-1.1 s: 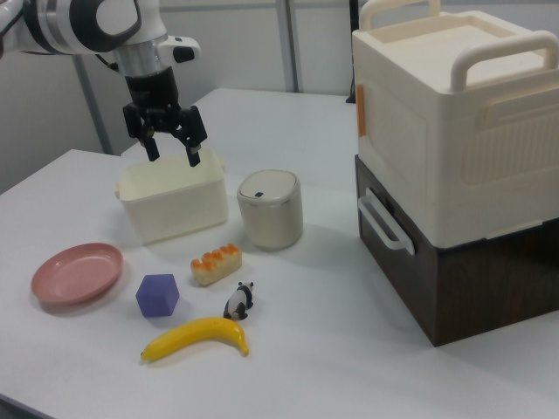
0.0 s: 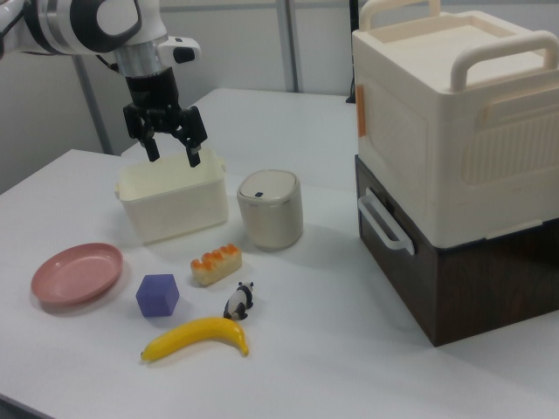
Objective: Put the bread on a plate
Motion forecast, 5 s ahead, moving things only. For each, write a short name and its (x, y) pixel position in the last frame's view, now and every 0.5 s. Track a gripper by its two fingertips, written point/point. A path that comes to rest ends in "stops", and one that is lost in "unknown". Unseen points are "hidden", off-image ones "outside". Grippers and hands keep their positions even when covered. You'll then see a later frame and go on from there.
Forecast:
orange-topped bread loaf: (217, 264) (217, 264) (217, 264) (217, 264) (217, 264) (217, 264) (217, 264) (217, 264) (204, 252) (188, 236) (166, 223)
gripper: (196, 165)/(159, 161) (196, 165)/(159, 161) (195, 166)/(160, 161) (208, 182)/(175, 175) (226, 217)/(195, 205) (233, 253)/(205, 238) (236, 263)/(208, 249) (230, 269)/(206, 252) (224, 272)/(212, 264) (223, 261)/(211, 255) (176, 226)/(162, 223)

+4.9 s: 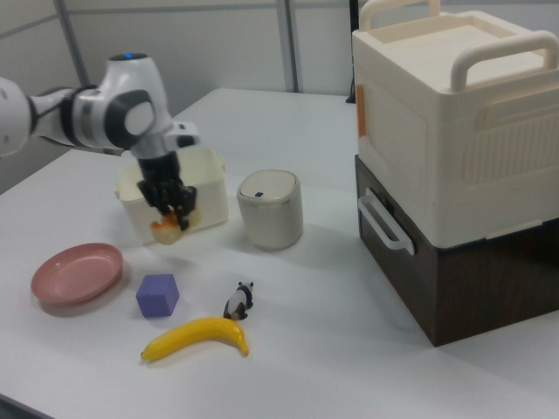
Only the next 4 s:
orange-topped bread loaf: (176, 223) (130, 226) (85, 229) (48, 234) (55, 249) (61, 264) (63, 269) stops
gripper: (188, 229)/(174, 226) (127, 220)/(111, 219) (70, 222)/(53, 223) (66, 240)/(44, 241) (80, 250)/(48, 251) (108, 231)/(74, 231) (161, 193)/(129, 188) (186, 184)/(153, 178) (183, 182)/(150, 175)

